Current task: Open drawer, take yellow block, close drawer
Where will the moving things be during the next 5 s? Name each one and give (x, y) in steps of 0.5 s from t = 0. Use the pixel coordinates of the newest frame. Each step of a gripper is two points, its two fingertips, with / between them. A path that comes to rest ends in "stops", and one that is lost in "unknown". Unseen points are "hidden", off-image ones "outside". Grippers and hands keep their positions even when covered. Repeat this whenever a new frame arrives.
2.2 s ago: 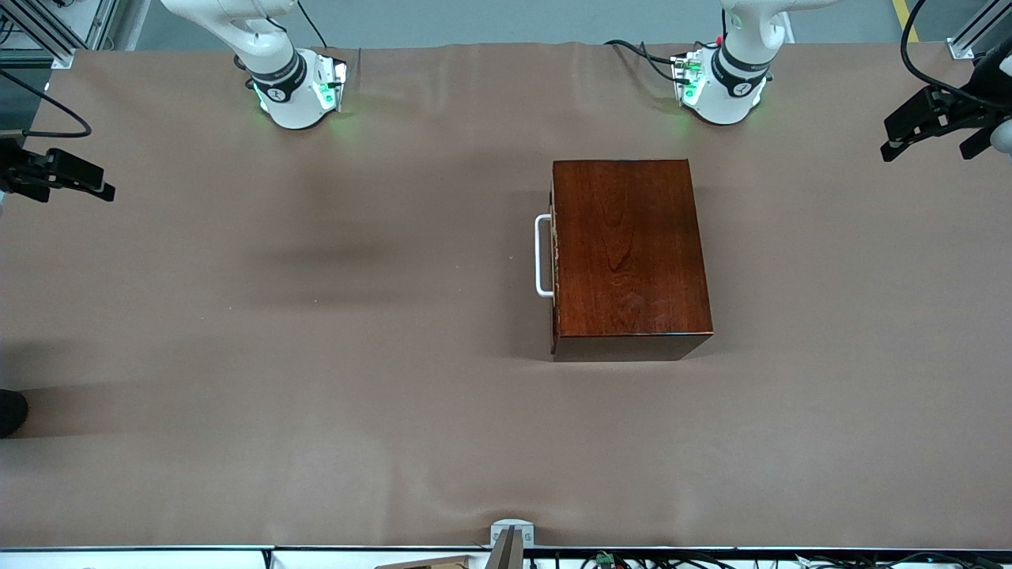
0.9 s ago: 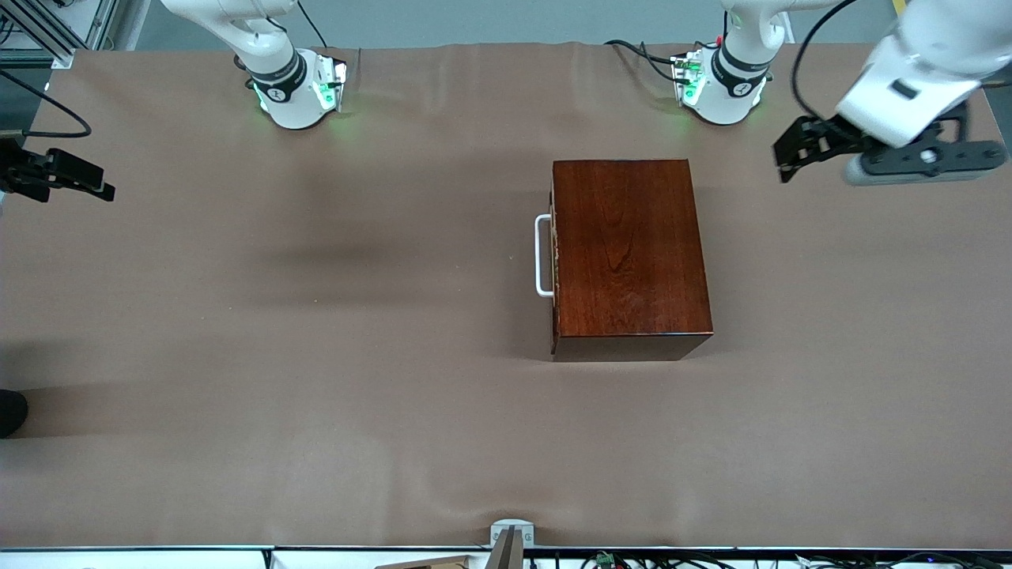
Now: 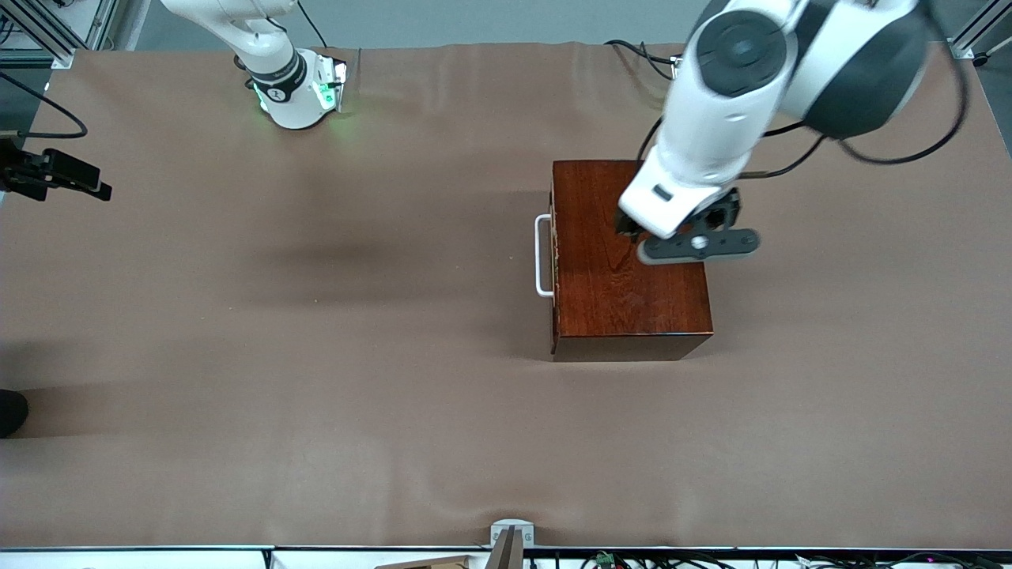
robot's left gripper: (633, 239)/(695, 234) (574, 261)/(631, 256) (541, 273)/(593, 269) (512, 265)/(560, 263) (489, 261)/(535, 260) (491, 259)/(534, 254) (499, 263)/(541, 257) (500, 267)/(541, 259) (494, 271)/(535, 262) (479, 273)/(521, 263) (472, 276)/(514, 265)

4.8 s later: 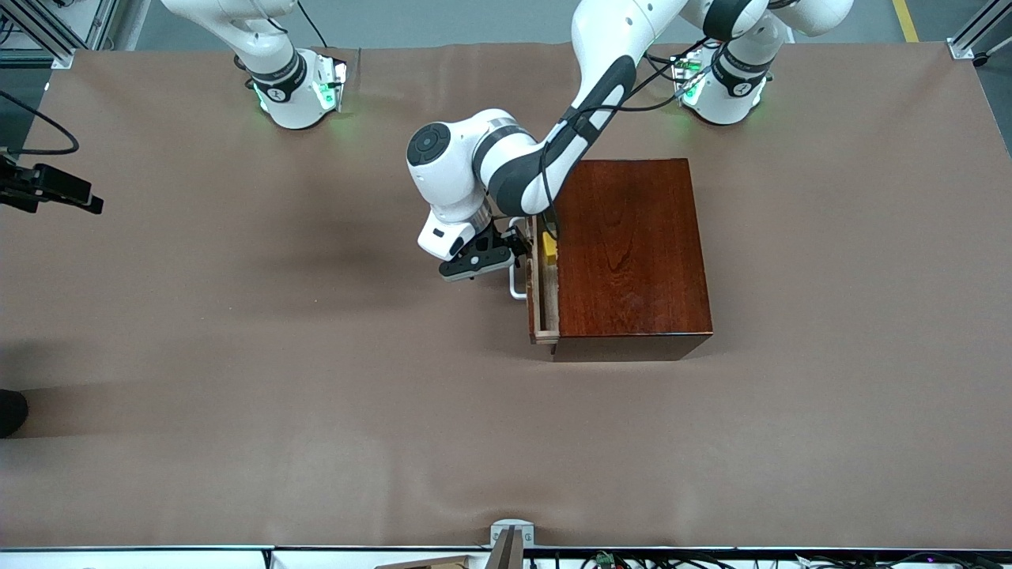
wooden drawer with white handle: (536, 259) (536, 259) (536, 259) (527, 259) (523, 259) stops
yellow block: (555, 247) (555, 247) (553, 247) (536, 245) (527, 246) (520, 247) (514, 248) hidden (512, 248) stops
robot's left gripper: (473, 276)/(515, 265) (472, 277)/(514, 265) (471, 278)/(513, 265) (449, 274)/(492, 263) (440, 272)/(484, 262) (432, 273)/(475, 262) (419, 272)/(464, 263) (443, 284)/(493, 267) (591, 273)/(649, 246) (757, 254)/(822, 224) (898, 236)/(979, 216)
robot's right gripper: (38, 206)/(99, 207) (35, 208)/(95, 209) (38, 208)/(100, 208) (40, 206)/(101, 207) (40, 206)/(101, 207) (41, 207)/(102, 207) (60, 204)/(117, 212) (103, 198)/(153, 215) (152, 187)/(192, 220) (221, 175)/(255, 217) (327, 182)/(351, 230)

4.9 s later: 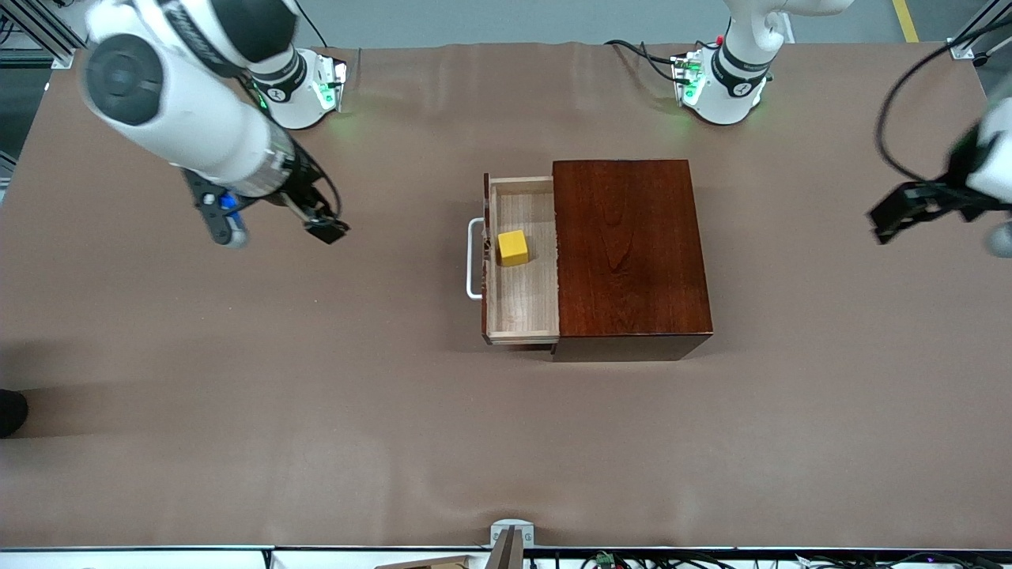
yellow block: (512, 248) (512, 248) (512, 248) (512, 248) (512, 248) (512, 248) (506, 247) (494, 246) (476, 245) (422, 242) (368, 239)
robot's left gripper: (879, 238)/(957, 217) (961, 214)/outside (957, 180)/outside (923, 169)/(996, 160) (923, 166)/(998, 160) (908, 166)/(980, 160) (885, 169)/(954, 164) stops
robot's right gripper: (316, 180)/(342, 228) (388, 190)/(406, 238) (441, 203)/(453, 250) (472, 210)/(478, 257) (500, 214)/(507, 258) (506, 213)/(515, 255) (509, 223)/(517, 253) (507, 225)/(513, 250) (474, 231)/(478, 260) (417, 222)/(426, 252) (359, 226)/(373, 255)

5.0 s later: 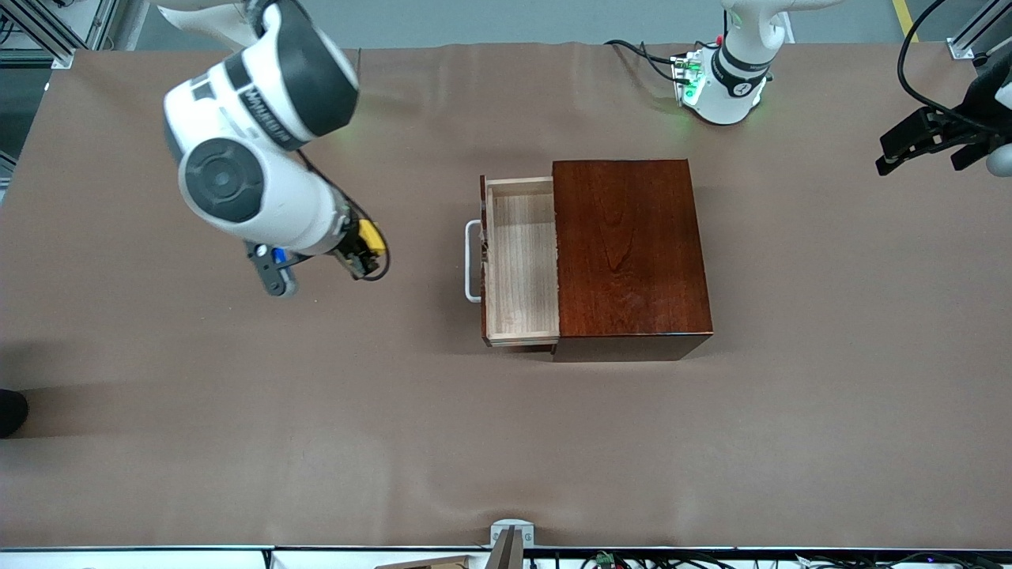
yellow block: (368, 239) (296, 251) (242, 264) (192, 278) (174, 292) (188, 299) (199, 301) (207, 301) (215, 302) stops
robot's left gripper: (882, 170)/(952, 165) (882, 171)/(951, 166) (887, 171)/(958, 165) (888, 170)/(959, 165) (883, 170)/(954, 165) (877, 170)/(948, 166) (792, 184)/(860, 183) (628, 205)/(689, 200) (476, 238)/(527, 225) (397, 250)/(439, 233) (408, 272)/(440, 247)
robot's right gripper: (359, 226)/(373, 255) (284, 243)/(304, 269) (202, 251)/(226, 271) (172, 269)/(198, 280) (158, 287)/(183, 291) (175, 297)/(199, 299) (189, 296)/(212, 298) (201, 299)/(223, 301) (195, 296)/(229, 299) (171, 289)/(212, 292) (130, 278)/(175, 281)

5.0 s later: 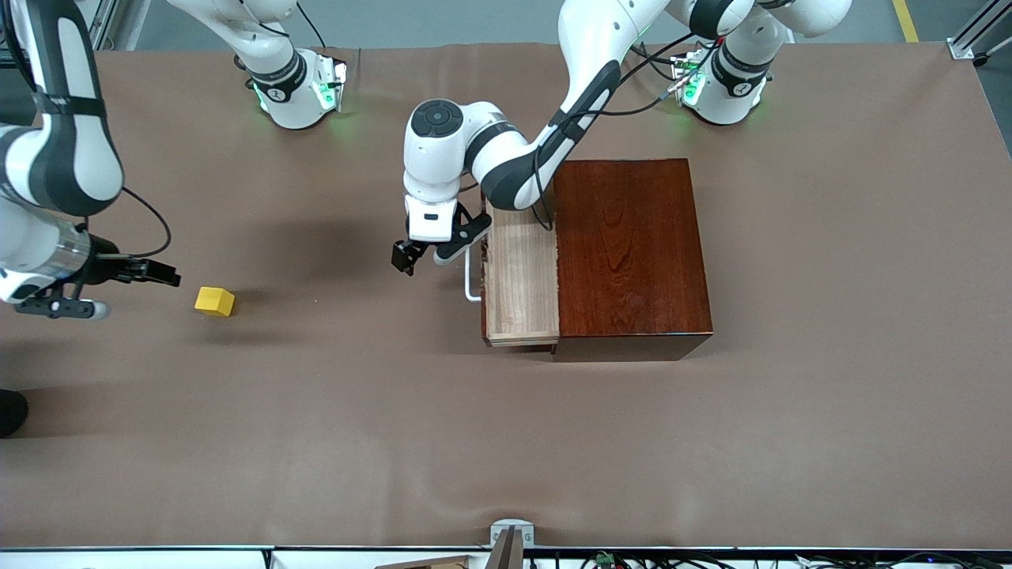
wooden drawer with white handle: (516, 261) (527, 260) (539, 258) (546, 258) stops
robot's left gripper: (408, 272)/(440, 247) (435, 277)/(461, 247) (482, 284)/(504, 247) (515, 284)/(530, 243) (514, 282)/(529, 242) (522, 274)/(551, 232) (655, 264)/(699, 221) (814, 214)/(878, 187) (893, 182)/(966, 160) (911, 181)/(985, 166) (917, 179)/(993, 167)
robot's right gripper: (130, 278)/(175, 281) (100, 271)/(148, 274) (73, 255)/(129, 254) (32, 234)/(96, 232) (19, 202)/(85, 200) (17, 187)/(85, 187) stops

